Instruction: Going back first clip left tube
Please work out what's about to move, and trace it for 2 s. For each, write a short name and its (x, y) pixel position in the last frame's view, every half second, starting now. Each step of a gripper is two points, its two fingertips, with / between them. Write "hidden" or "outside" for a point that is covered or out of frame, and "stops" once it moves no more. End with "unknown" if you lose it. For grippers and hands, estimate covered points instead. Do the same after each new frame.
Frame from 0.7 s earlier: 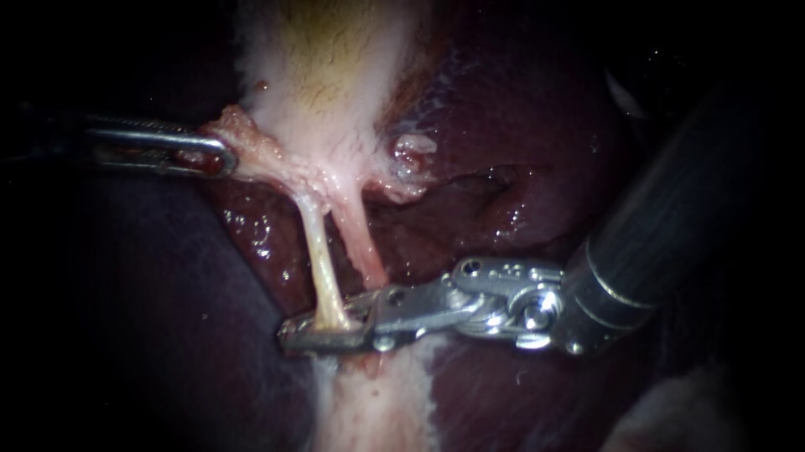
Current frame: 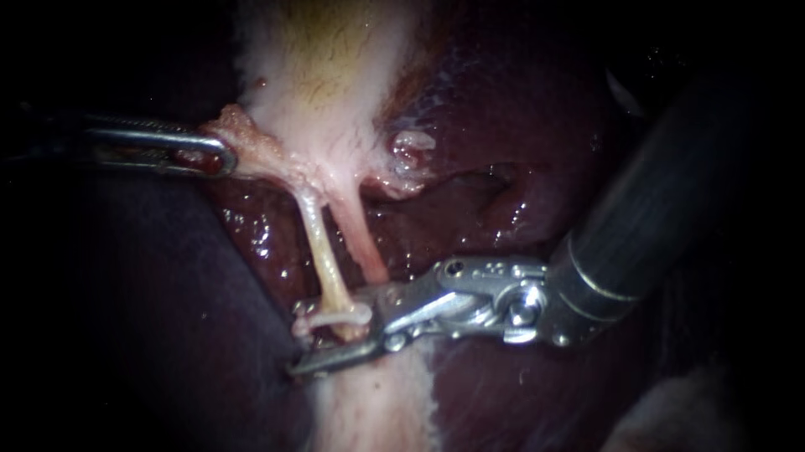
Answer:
white surgical clip: (332, 319) (333, 312) (334, 305) stops
right gripper: (298, 308)/(289, 370) (349, 283)/(345, 352) (400, 259)/(402, 334) (448, 235)/(453, 316) (481, 213)/(488, 295)

